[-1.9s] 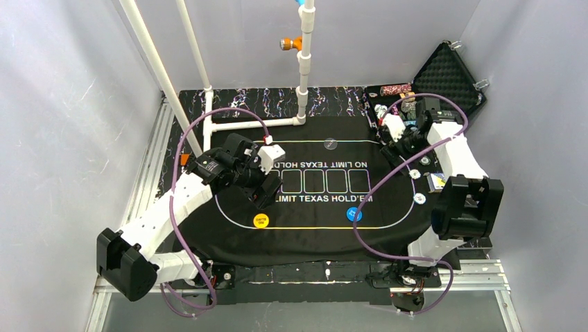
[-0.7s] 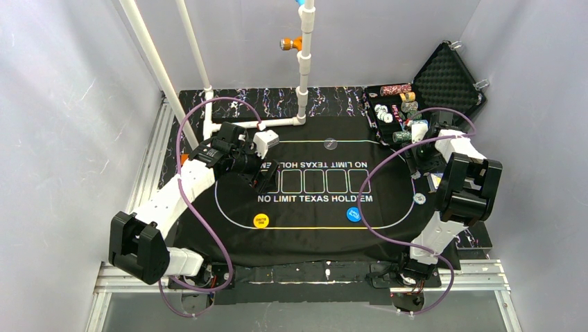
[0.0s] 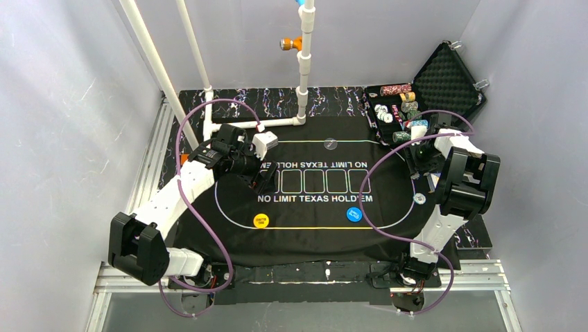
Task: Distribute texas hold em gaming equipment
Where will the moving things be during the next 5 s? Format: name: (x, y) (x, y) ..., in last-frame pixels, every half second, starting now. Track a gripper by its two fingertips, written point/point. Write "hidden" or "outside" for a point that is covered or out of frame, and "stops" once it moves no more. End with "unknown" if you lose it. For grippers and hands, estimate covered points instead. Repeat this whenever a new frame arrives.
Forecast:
white poker chip: (414, 173) (413, 173) (400, 178) (399, 178) (399, 178) (399, 178) (399, 178) (389, 172) (363, 156) (349, 145) (342, 138)
right gripper: (412, 175)/(420, 171) (411, 175)/(419, 171) (411, 172)/(420, 168) (404, 172)/(413, 168) (398, 175)/(408, 171) (397, 179)/(405, 175) (396, 180)/(404, 175) (386, 174)/(394, 169) (360, 158)/(367, 153) (345, 148)/(353, 143) (338, 141)/(346, 136)

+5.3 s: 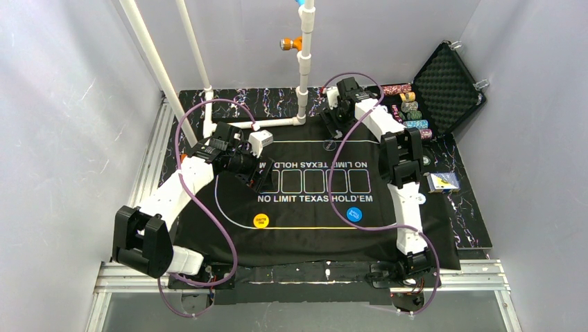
right gripper: (333, 137)/(341, 131) (376, 146)/(385, 143) (402, 164)/(411, 160) (406, 174)/(416, 170) stops

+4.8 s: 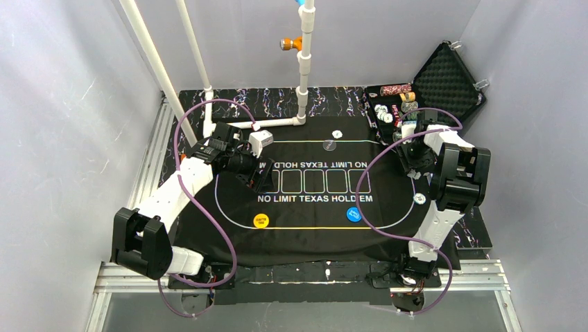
white poker chip: (413, 172) (411, 172) (394, 186) (373, 204) (371, 216) hidden (367, 222) stops
right gripper: (407, 173)/(415, 169) (406, 173)/(415, 169) (390, 188)/(398, 183) (368, 207)/(375, 201) (367, 218)/(374, 211) (364, 224)/(371, 217) (366, 205)/(374, 199) (404, 178)/(414, 174) (411, 175)/(420, 171) stops

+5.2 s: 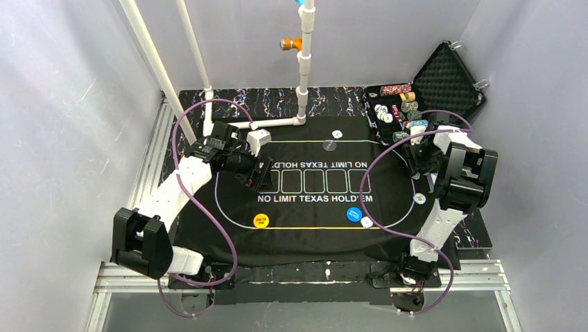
white poker chip: (415, 174) (408, 171) (391, 165) hidden hidden hidden hidden hidden (275, 224) stops
left gripper: (256, 192)/(250, 186) (257, 190)/(250, 185) (256, 184)/(250, 179) (254, 179)/(248, 173) (252, 179)/(246, 173) (253, 179)/(246, 173) (254, 180)/(248, 174) (256, 181)/(250, 175) (256, 188)/(249, 182) (254, 195)/(247, 190) (254, 194)/(247, 188)
right gripper: (412, 175)/(420, 171) (405, 172)/(413, 167) (371, 174)/(379, 170) (327, 196)/(334, 191) (296, 212)/(303, 208) (290, 213)/(298, 208) (298, 204)/(306, 200) (306, 196)/(314, 191) (336, 178)/(344, 173) (401, 161)/(410, 157) (421, 161)/(430, 158)

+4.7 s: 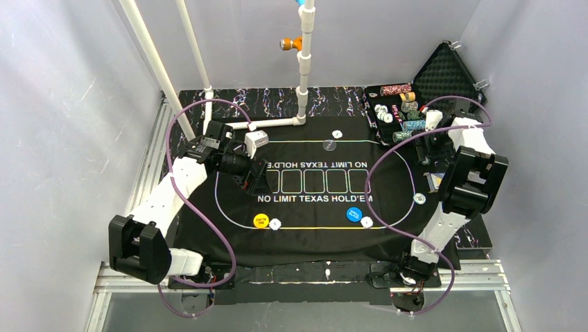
dark green poker chip: (424, 160) (424, 160) (424, 160) (424, 160) (424, 159) (393, 150) (357, 141) (336, 135) (328, 133) stops
right gripper: (421, 161)/(430, 158) (421, 161)/(430, 158) (421, 161)/(429, 158) (422, 161)/(430, 158) (422, 160)/(430, 156) (390, 152)/(398, 148) (353, 142)/(361, 138) (333, 138)/(341, 133) (325, 136)/(333, 131) (324, 137)/(333, 131) (379, 147)/(388, 143)

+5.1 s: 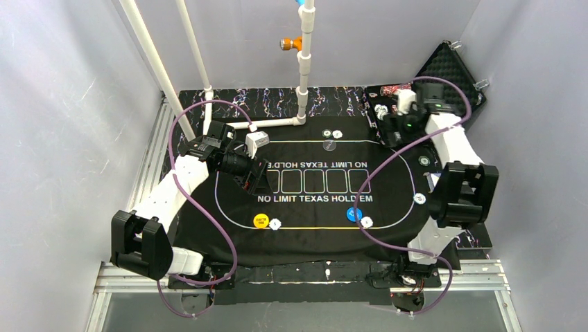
dark green poker chip: (424, 160) (424, 160) (424, 160) (424, 160) (424, 160) (425, 158) (397, 154) hidden hidden (343, 225) (343, 226)
right gripper: (389, 149)/(398, 145) (414, 160)/(424, 157) (420, 163)/(429, 159) (421, 163)/(429, 159) (421, 162)/(429, 158) (421, 159)/(430, 155) (394, 156)/(402, 152) (356, 202)/(363, 197) (344, 219)/(352, 215) (340, 224)/(348, 221) (344, 217)/(353, 213)

